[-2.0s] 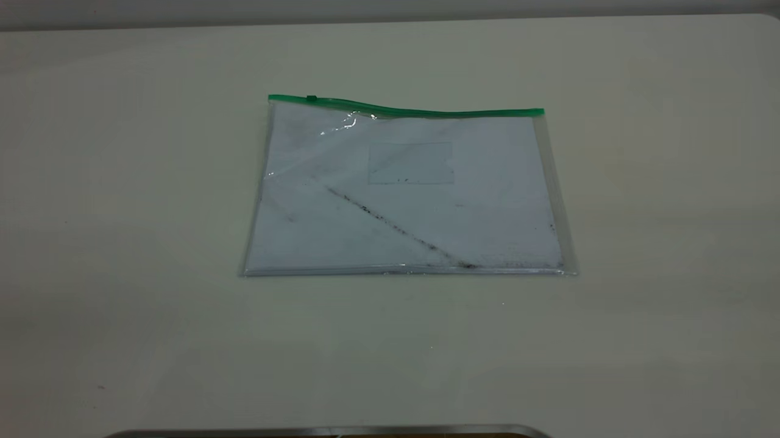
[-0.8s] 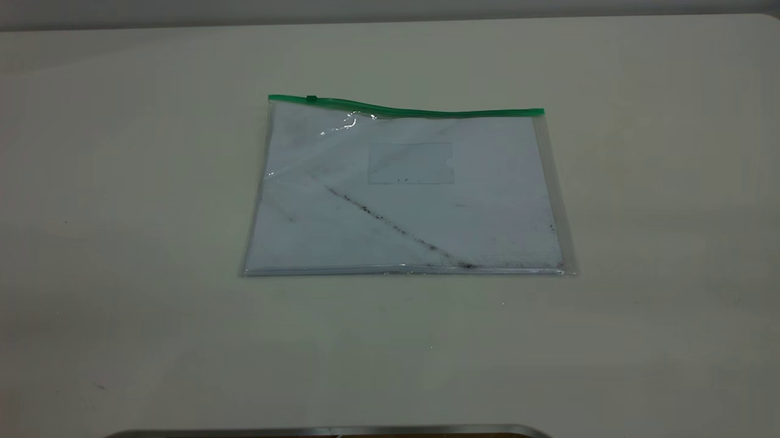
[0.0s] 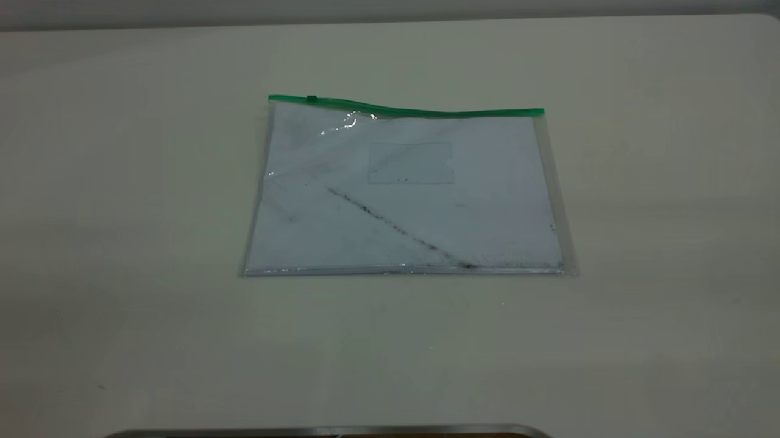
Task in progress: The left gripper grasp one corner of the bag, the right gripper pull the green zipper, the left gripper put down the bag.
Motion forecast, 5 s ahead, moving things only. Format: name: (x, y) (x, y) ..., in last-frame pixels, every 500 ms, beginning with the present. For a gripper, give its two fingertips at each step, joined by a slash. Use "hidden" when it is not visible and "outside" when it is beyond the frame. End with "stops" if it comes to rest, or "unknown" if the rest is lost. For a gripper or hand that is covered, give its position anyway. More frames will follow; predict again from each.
clear document bag with green zipper: (408, 191) (408, 191) (408, 191) (408, 191) (409, 191) (409, 190) (411, 178) (396, 155) (396, 181) (414, 197) (420, 203)
robot's left gripper: outside outside (33, 37)/(88, 29) (189, 85)/(224, 76) (261, 117)/(293, 109) (297, 131)/(323, 124) (323, 106)/(325, 106) (329, 30)/(330, 33) (351, 56)/(351, 59) (388, 68)/(388, 71) (388, 67)/(388, 72)
robot's right gripper: outside outside (686, 34)/(737, 31) outside outside outside outside outside outside (403, 6)/(420, 0) (406, 28)/(423, 22)

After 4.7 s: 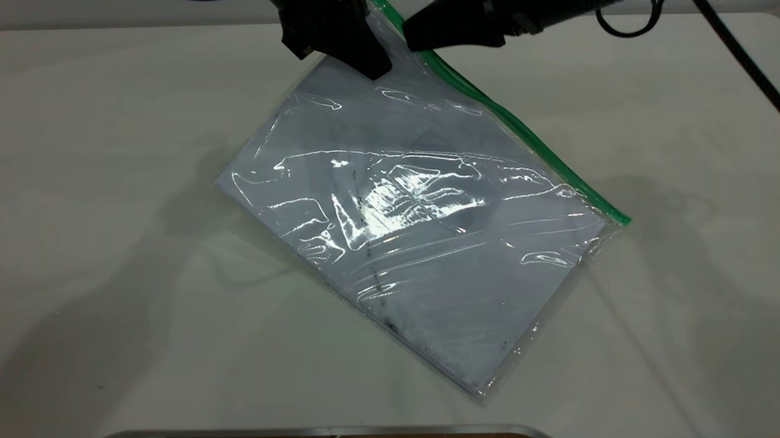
clear document bag with green zipper: (420, 203) (420, 203) (420, 202) (420, 199) (420, 197) (395, 168) (369, 138) (346, 106) (337, 70) (341, 57) (341, 50)
robot's left gripper: (389, 67)/(388, 71) (388, 67)/(388, 72) (390, 56)/(389, 61) (390, 56)/(389, 61) (388, 58)/(388, 63) (386, 36)/(385, 39) (375, 1)/(375, 4) outside outside outside outside
robot's right gripper: (405, 33)/(420, 26) (406, 24)/(424, 19) (396, 22)/(414, 19) (398, 38)/(413, 35) (401, 32)/(404, 32) (407, 20)/(409, 20) (426, 25)/(427, 25) (441, 54)/(442, 53) (471, 109)/(473, 109) (515, 162)/(516, 162) (519, 174)/(521, 174)

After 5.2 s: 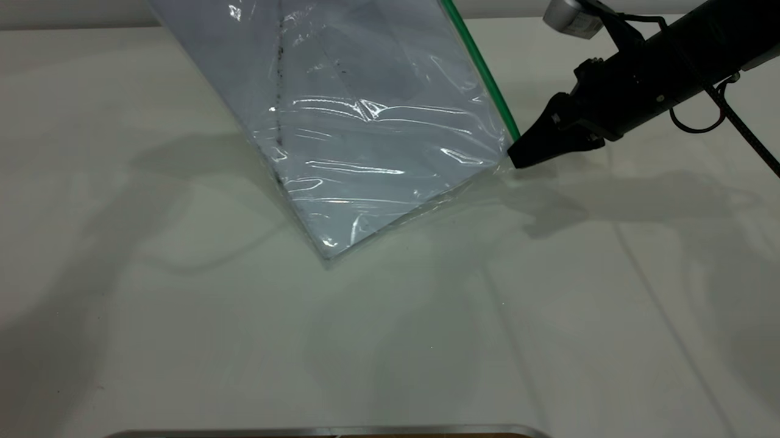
clear document bag with green zipper: (341, 47) (368, 112) (394, 177) (416, 229) stops
robot's left gripper: outside outside (380, 51)/(386, 54) outside outside outside outside outside outside outside outside
robot's right gripper: (512, 160)/(514, 159) (504, 61)/(518, 57) outside outside outside outside outside outside outside outside outside

